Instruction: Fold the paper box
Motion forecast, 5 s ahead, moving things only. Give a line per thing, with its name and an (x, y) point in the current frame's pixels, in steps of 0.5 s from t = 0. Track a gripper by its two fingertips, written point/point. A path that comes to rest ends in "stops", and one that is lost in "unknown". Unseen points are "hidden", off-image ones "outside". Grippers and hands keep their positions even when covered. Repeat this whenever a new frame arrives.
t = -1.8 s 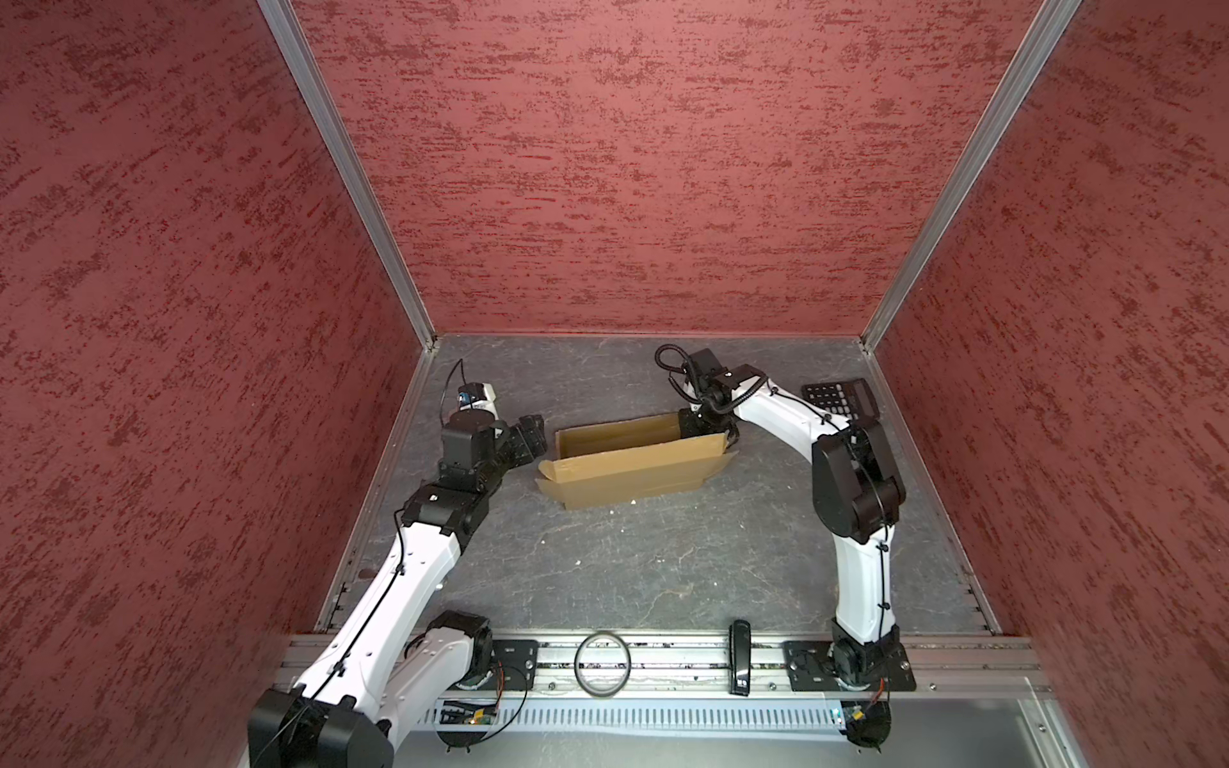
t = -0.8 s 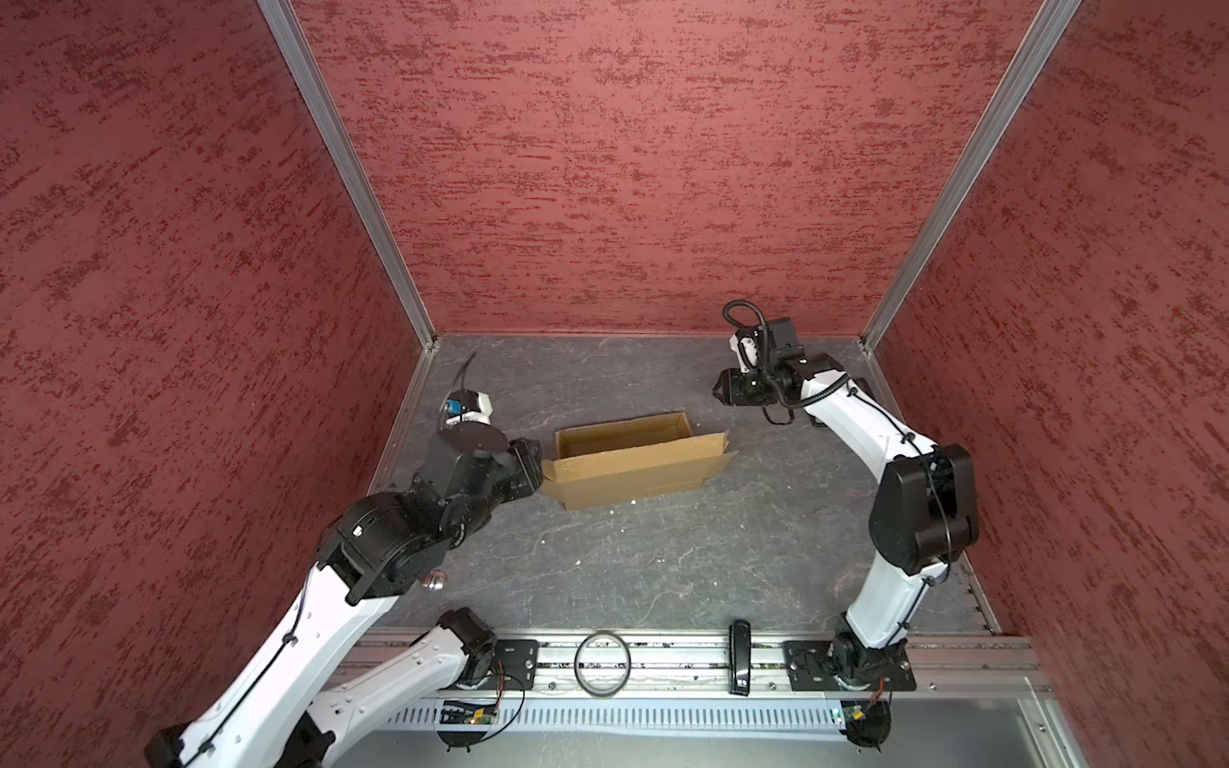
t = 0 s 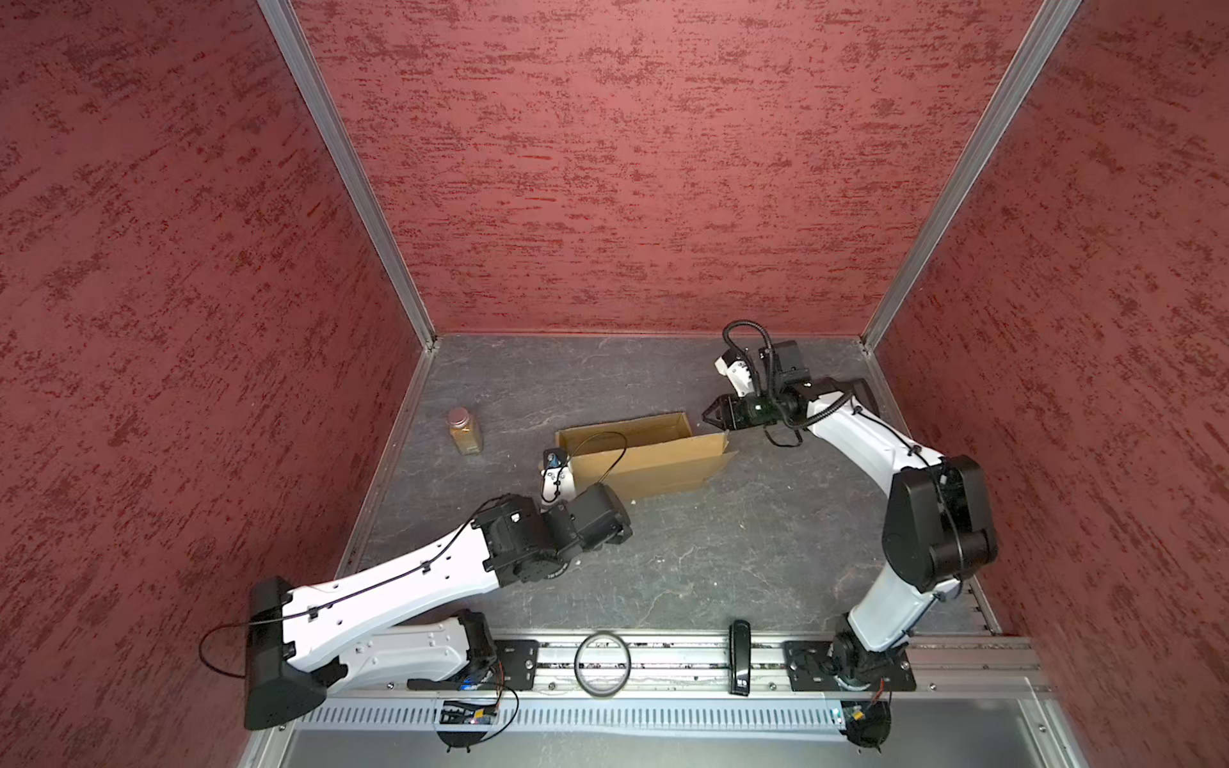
brown cardboard box: (634, 463) (643, 460) (656, 445) (657, 440) (659, 437) (664, 435) (671, 432) stops
robot's left gripper: (561, 517)/(588, 513) (561, 489)/(585, 483) (571, 471)/(594, 465) (573, 447)/(595, 440) (577, 426)/(599, 419) (587, 407)/(609, 400) (603, 390)/(623, 383) (611, 381)/(631, 374) (611, 377)/(630, 369) (604, 396)/(624, 389) (606, 391)/(626, 384)
robot's right gripper: (705, 416)/(717, 414) (704, 428)/(714, 426) (703, 436)/(712, 433) (704, 438)/(713, 435) (704, 445)/(713, 442) (689, 460)/(696, 457) (672, 458)/(679, 454) (652, 458)/(659, 455) (650, 453)/(660, 450) (666, 442)/(676, 438) (654, 471)/(660, 469)

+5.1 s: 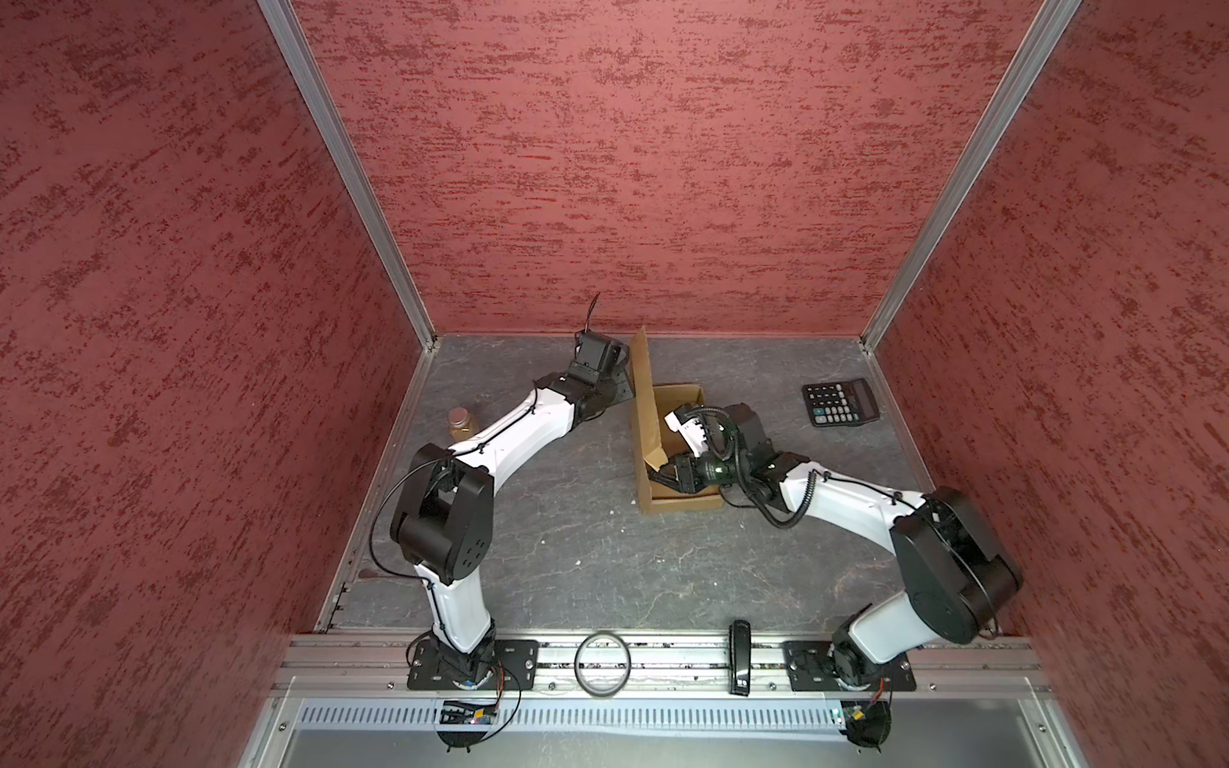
robot's left gripper: (607, 389)/(627, 381) (620, 373)/(640, 365) (625, 363)/(644, 355) (596, 376)/(621, 365) (547, 405)/(579, 395) (570, 468)/(604, 474) (588, 466)/(615, 472) (602, 453)/(614, 457) (610, 451)/(614, 453) (617, 442)/(618, 443) (613, 421)/(613, 421)
robot's right gripper: (648, 475)/(654, 472) (629, 475)/(634, 473) (620, 452)/(626, 450) (626, 438)/(635, 436) (664, 419)/(679, 414) (707, 396)/(725, 393) (721, 387)/(738, 384) (719, 384)/(737, 383) (730, 380)/(749, 378) (734, 371)/(752, 367) (749, 384)/(770, 378)

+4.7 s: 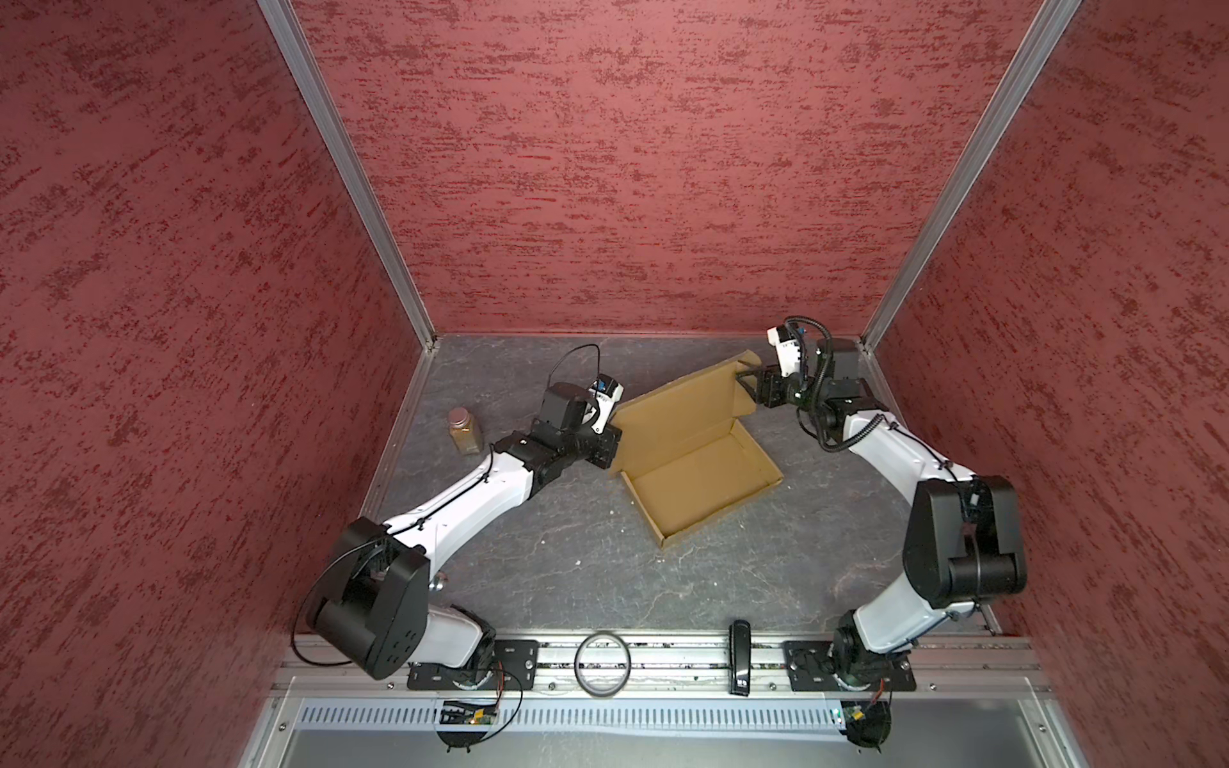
brown cardboard box: (693, 449) (689, 446) (685, 442) (682, 440) (682, 439) (684, 434) (684, 428) stops
robot's left gripper: (618, 433)/(619, 433) (610, 415)/(610, 416) (611, 414)/(612, 414) (610, 412)/(611, 412) (611, 409)/(612, 409) (613, 405)/(613, 405) (610, 396)/(619, 404) (610, 390)/(621, 397) (606, 381)/(619, 388) (608, 377)/(616, 382) (613, 378)/(613, 378)
robot's right gripper: (740, 375)/(758, 370) (758, 379)/(780, 374) (764, 382)/(787, 377) (757, 395)/(778, 390) (747, 384)/(764, 377) (749, 384)/(754, 382) stops

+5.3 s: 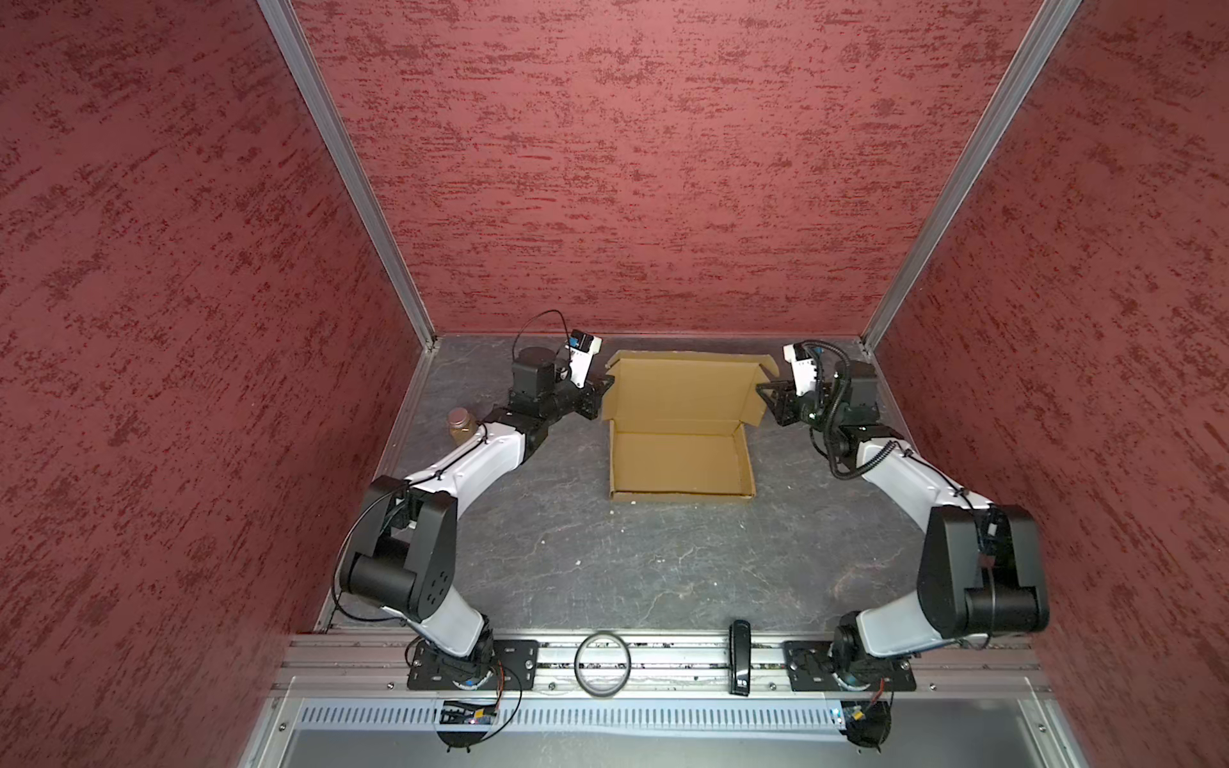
brown cardboard box: (684, 422) (685, 427) (686, 431) (686, 437) (688, 445) (688, 450) (688, 457) (688, 465) (690, 472) stops
robot's left gripper: (613, 378)/(613, 379) (615, 381)/(618, 383) (616, 387)/(619, 388) (618, 389)/(623, 391) (620, 402)/(624, 404) (619, 411)/(624, 413) (620, 418)/(625, 420) (621, 437)/(626, 438) (621, 452)/(626, 453) stops
robot's right gripper: (758, 387)/(764, 385) (758, 383)/(760, 382) (753, 385)/(756, 384) (752, 392)/(754, 391) (753, 404)/(756, 404) (752, 413)/(755, 412) (752, 424)/(755, 423) (749, 439)/(754, 438) (747, 454)/(760, 450) (748, 468)/(766, 464) (755, 474)/(775, 468)

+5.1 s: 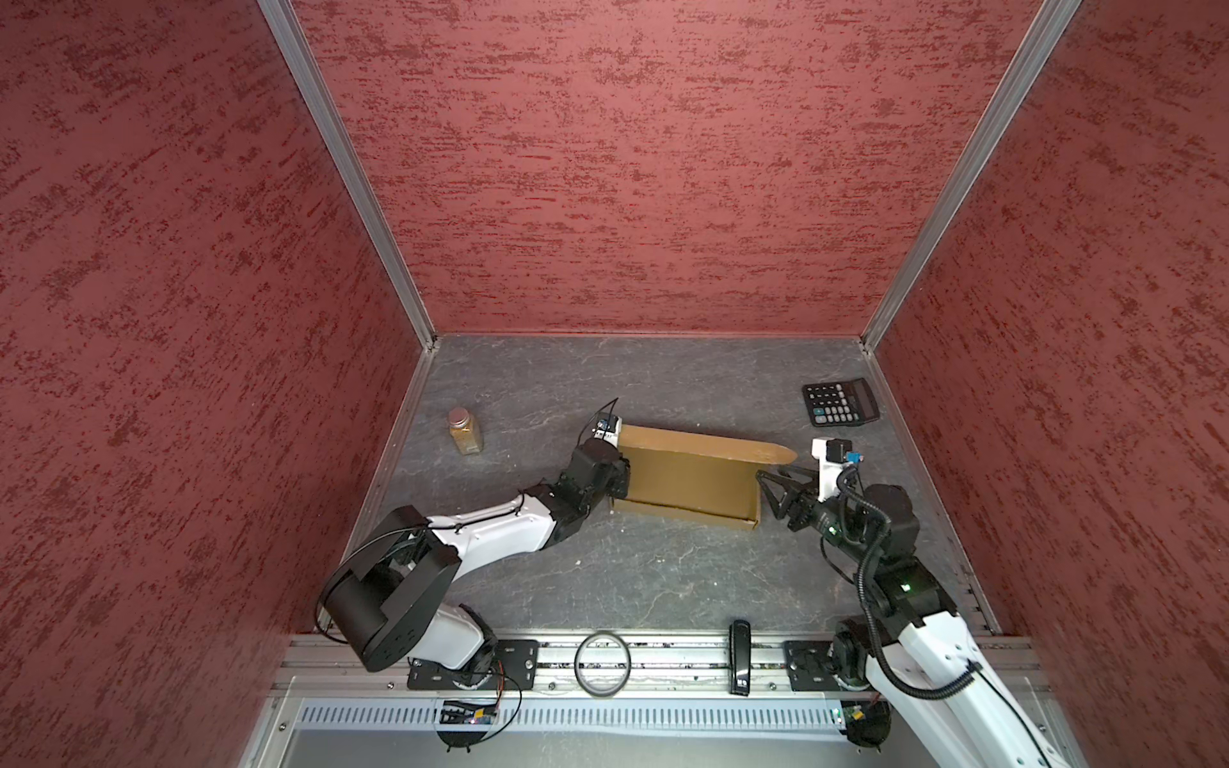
robot's left gripper: (618, 456)/(622, 457) (617, 458)/(621, 458) (619, 456)/(623, 457) (622, 458)/(628, 460) (618, 463)/(626, 466) (612, 474)/(623, 478) (580, 489)/(596, 492) (573, 469)/(594, 470) (600, 469)/(619, 471) (610, 475)/(626, 477) (613, 478)/(626, 479)
robot's right gripper: (756, 474)/(775, 469) (762, 475)/(783, 468) (764, 419)/(772, 419) (741, 438)/(748, 439) (728, 446)/(735, 446) (723, 453)/(730, 453) (721, 465)/(728, 466) (718, 476)/(724, 476) (716, 483)/(723, 483) (719, 491)/(726, 492) (722, 495)/(729, 496)

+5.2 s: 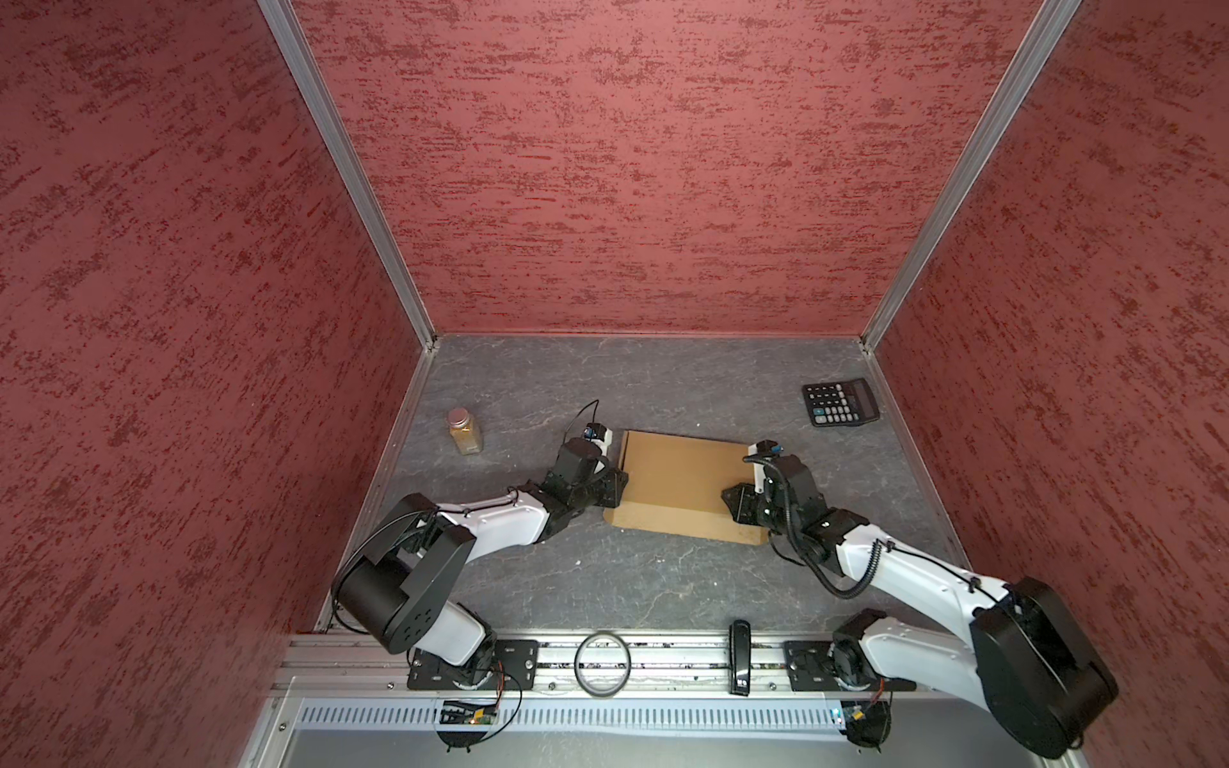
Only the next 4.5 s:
robot's left gripper: (614, 477)/(627, 478) (607, 450)/(622, 450) (601, 450)/(610, 450) (608, 460)/(615, 460) stops
robot's right gripper: (722, 495)/(729, 496) (722, 460)/(736, 462) (735, 454)/(752, 456) (747, 473)/(763, 475) (748, 475)/(764, 478) (747, 476)/(763, 478) (747, 479)/(762, 482) (745, 476)/(766, 480) (745, 472)/(772, 480) (742, 482)/(767, 493)

